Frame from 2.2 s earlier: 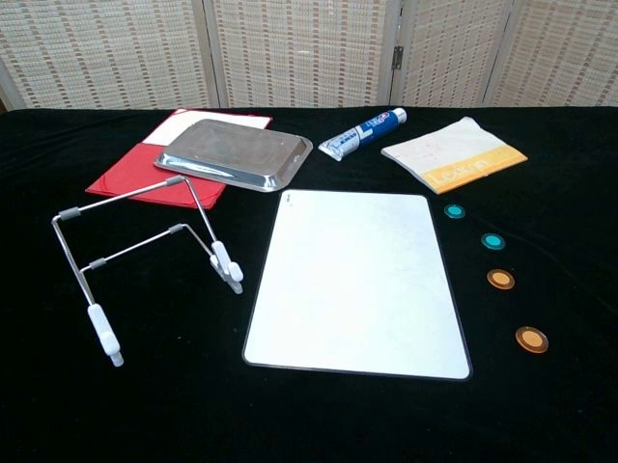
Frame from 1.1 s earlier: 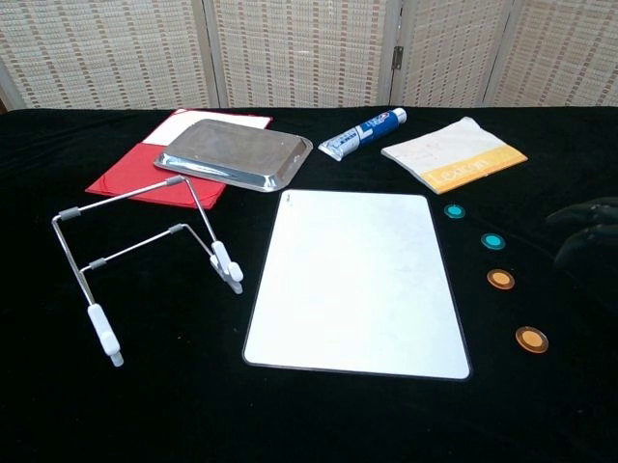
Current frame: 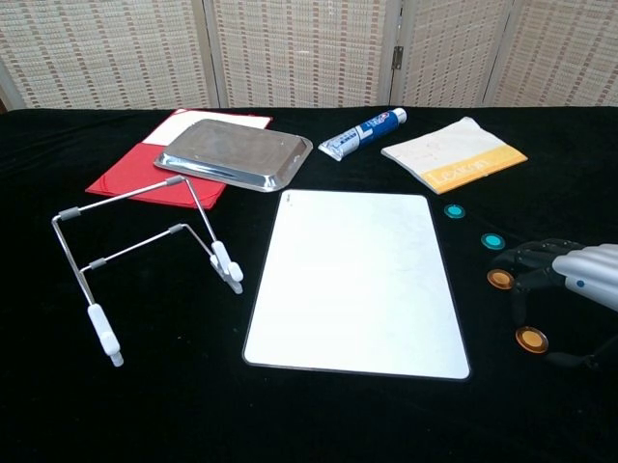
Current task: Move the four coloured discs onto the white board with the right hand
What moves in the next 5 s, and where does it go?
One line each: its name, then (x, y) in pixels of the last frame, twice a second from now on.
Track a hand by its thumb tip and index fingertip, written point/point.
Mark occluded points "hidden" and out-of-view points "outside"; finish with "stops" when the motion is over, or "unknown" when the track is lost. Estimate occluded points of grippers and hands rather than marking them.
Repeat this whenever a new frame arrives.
orange disc: (531, 340) (529, 339) (483, 301) (395, 301) (341, 310) stops
orange disc: (500, 279) (502, 280) (502, 280) hidden hidden (502, 280) (502, 280) (503, 281) (499, 276) (435, 286) (387, 304)
five-fingered robot hand: (547, 358)/(519, 324) (542, 354)/(518, 325) (491, 316)/(470, 288) (412, 308)/(372, 260) (397, 299)/(342, 234) (503, 283)/(469, 248) (526, 293)/(500, 267) (517, 293)/(497, 270) (511, 288)/(493, 265) (446, 298)/(427, 274) (399, 314)/(378, 290)

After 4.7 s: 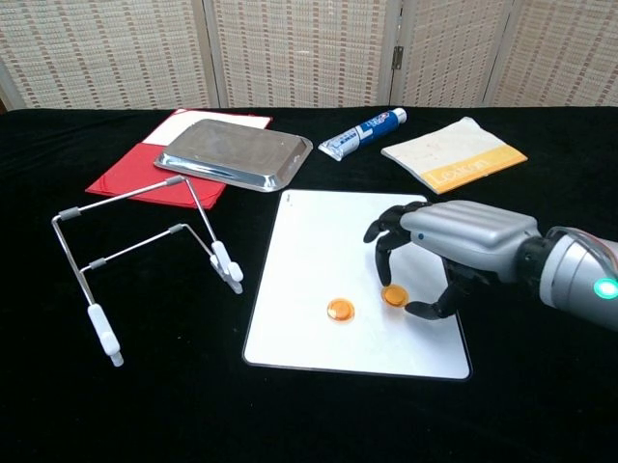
orange disc: (395, 295) (382, 310) (378, 317) stops
teal disc: hidden hidden (492, 241) (492, 241) (492, 241) (492, 241) (492, 241) (448, 235) (384, 238) (345, 247) (337, 253)
five-fingered robot hand: (407, 308)/(386, 284) (394, 319)/(373, 295) (442, 277)/(416, 248) (511, 250)/(489, 222) (511, 249)/(492, 226) (502, 250)/(486, 232) (498, 251)/(484, 233) (455, 246)/(440, 228) (390, 249)/(376, 231) (351, 258)/(338, 239) (368, 241)/(349, 213)

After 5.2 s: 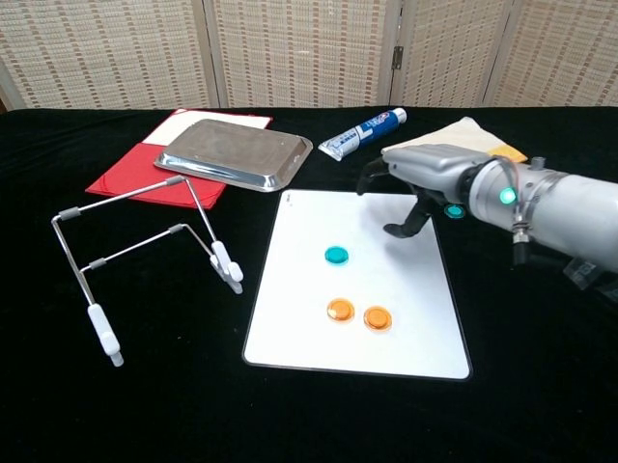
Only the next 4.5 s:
teal disc: (455, 211) (455, 211) (455, 211) (455, 211) (455, 212) (433, 217) (391, 237) (371, 252) (366, 256) (364, 260)
five-fingered robot hand: (384, 229)/(360, 193) (453, 216)/(433, 193) (460, 218)/(443, 200) (461, 219)/(448, 205) (459, 220)/(448, 206) (438, 226)/(424, 211) (396, 248)/(381, 231) (376, 264)/(361, 247) (372, 265)/(356, 249) (374, 262)/(355, 246)

